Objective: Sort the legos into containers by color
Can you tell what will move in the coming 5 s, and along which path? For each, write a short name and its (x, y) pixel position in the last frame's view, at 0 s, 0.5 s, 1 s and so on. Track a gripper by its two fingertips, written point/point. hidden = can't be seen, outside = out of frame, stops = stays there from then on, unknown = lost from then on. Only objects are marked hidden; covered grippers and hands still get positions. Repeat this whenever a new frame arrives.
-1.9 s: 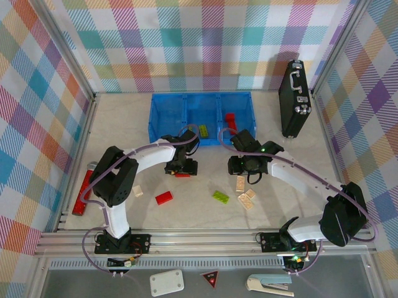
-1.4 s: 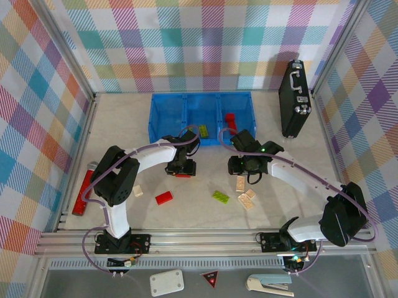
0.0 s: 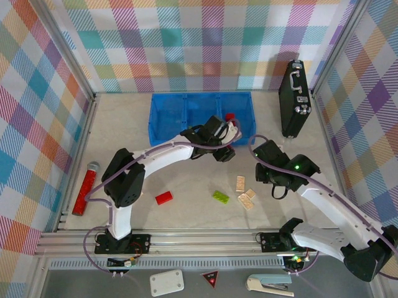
robot's left gripper: (224, 143)/(231, 153) (232, 129)/(239, 139) (237, 119)/(243, 129) (236, 118)/(245, 131) (235, 118)/(244, 131) (224, 121)/(235, 134) (209, 137)/(222, 146) (197, 155)/(211, 161) (186, 166)/(200, 171) (183, 167)/(197, 171) (182, 167)/(197, 171)
robot's right gripper: (261, 172)/(272, 172) (269, 175)/(281, 176) (273, 177)/(285, 178) (273, 177)/(285, 178) (270, 177)/(282, 178) (260, 176)/(273, 177) (249, 176)/(263, 177) (242, 179)/(256, 180) (237, 179)/(249, 181) (233, 179)/(245, 181) (233, 179)/(242, 180)

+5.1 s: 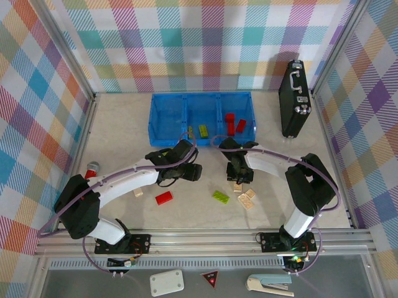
long cream lego brick: (238, 184) (231, 176) (224, 168) (218, 161) (215, 160) (214, 159) (209, 154) hidden hidden hidden (171, 132)
robot's left gripper: (182, 167)/(196, 171) (184, 166)/(199, 169) (202, 159)/(213, 166) (213, 162)/(218, 171) (220, 166)/(223, 170) (220, 165)/(222, 168) (203, 155)/(208, 157) (167, 139)/(174, 140) (163, 129)/(169, 129) (163, 131)/(171, 132) (162, 127)/(172, 128)
robot's right gripper: (233, 179)/(242, 180) (233, 177)/(240, 177) (225, 156)/(231, 155) (217, 155)/(221, 153) (216, 155)/(219, 154) (215, 155)/(221, 153) (227, 151)/(239, 149) (230, 156)/(242, 154) (233, 159)/(244, 157) (237, 161)/(249, 160) (236, 163)/(249, 163)

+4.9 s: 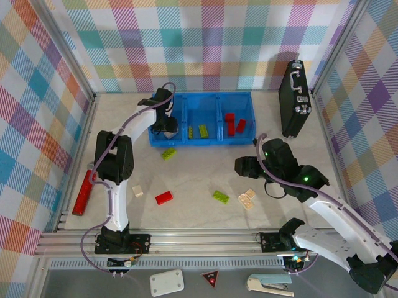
small cream lego brick: (137, 191) (137, 191) (137, 191) (137, 191) (137, 191) (138, 191) (142, 180) (150, 152) (162, 124) stops
robot's left gripper: (162, 129)/(172, 129) (159, 133)/(169, 133) (147, 157)/(159, 157) (135, 182)/(147, 180) (130, 194)/(142, 190) (135, 193)/(142, 190) (139, 188)/(145, 185) (149, 153)/(155, 151) (161, 122)/(167, 121) (163, 123)/(169, 123) (162, 126)/(170, 125)
robot's right gripper: (236, 163)/(249, 162) (236, 170)/(248, 169) (230, 177)/(242, 176) (226, 176)/(238, 174) (225, 177)/(237, 174) (225, 177)/(237, 174) (225, 177)/(237, 174) (229, 176)/(241, 174) (234, 176)/(246, 175) stops

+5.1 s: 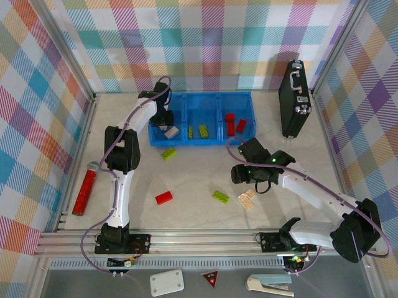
green lego brick: (221, 197) (221, 197) (221, 197) (221, 197) (221, 197) (221, 197) (220, 197) (216, 197) (213, 187) (209, 160) (204, 134)
robot's left gripper: (162, 125)/(170, 125) (160, 122)/(169, 122) (153, 125)/(162, 125) (156, 128)/(164, 127) stops
robot's right gripper: (235, 177)/(249, 175) (229, 177)/(242, 175) (218, 182)/(230, 179) (217, 194)/(229, 189) (214, 200)/(224, 194) (216, 200)/(224, 194) (216, 199)/(223, 194) (213, 197)/(219, 193) (210, 189)/(216, 185) (205, 158)/(212, 156) (201, 132)/(208, 130)

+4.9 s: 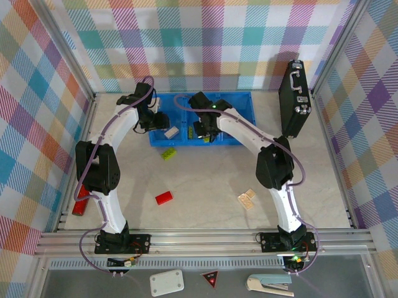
green lego brick: (205, 135) (200, 131) (197, 133) stops
robot's left gripper: (157, 128)/(166, 126) (157, 128)/(166, 126) (157, 128)/(166, 126) (157, 128)/(166, 126) (157, 128)/(167, 127) (162, 141)/(172, 141) (164, 151)/(174, 150) (161, 153)/(174, 153) (163, 153)/(174, 154) (169, 156)/(180, 158) (166, 159)/(179, 161)
robot's right gripper: (202, 134)/(209, 133) (197, 127)/(203, 126) (193, 129)/(200, 129) (192, 127)/(200, 127) (195, 126)/(204, 126) (202, 136)/(211, 136) (208, 145)/(217, 145) (213, 155)/(222, 155) stops

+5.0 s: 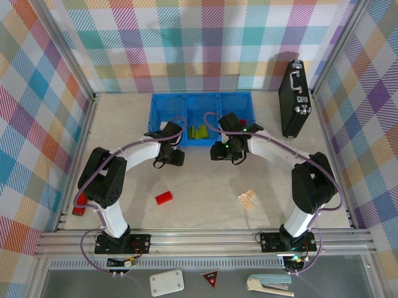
green lego brick: hidden hidden hidden hidden (184, 143) (199, 131) hidden hidden hidden (211, 132) (211, 132)
robot's left gripper: (166, 159)/(179, 161) (169, 162)/(177, 163) (170, 161)/(176, 163) (170, 162)/(176, 163) (179, 151)/(185, 152) (194, 138)/(201, 139) (204, 137)/(210, 137) (208, 136)/(215, 134) (208, 135)/(216, 134) (201, 134)/(209, 133) (190, 138)/(199, 138)
robot's right gripper: (214, 158)/(223, 157) (213, 158)/(223, 158) (213, 158)/(222, 158) (217, 158)/(226, 157) (225, 162)/(235, 161) (232, 166)/(242, 166) (236, 168)/(247, 168) (239, 170)/(250, 170) (240, 171)/(251, 171) (242, 180)/(253, 180) (244, 186)/(257, 190)

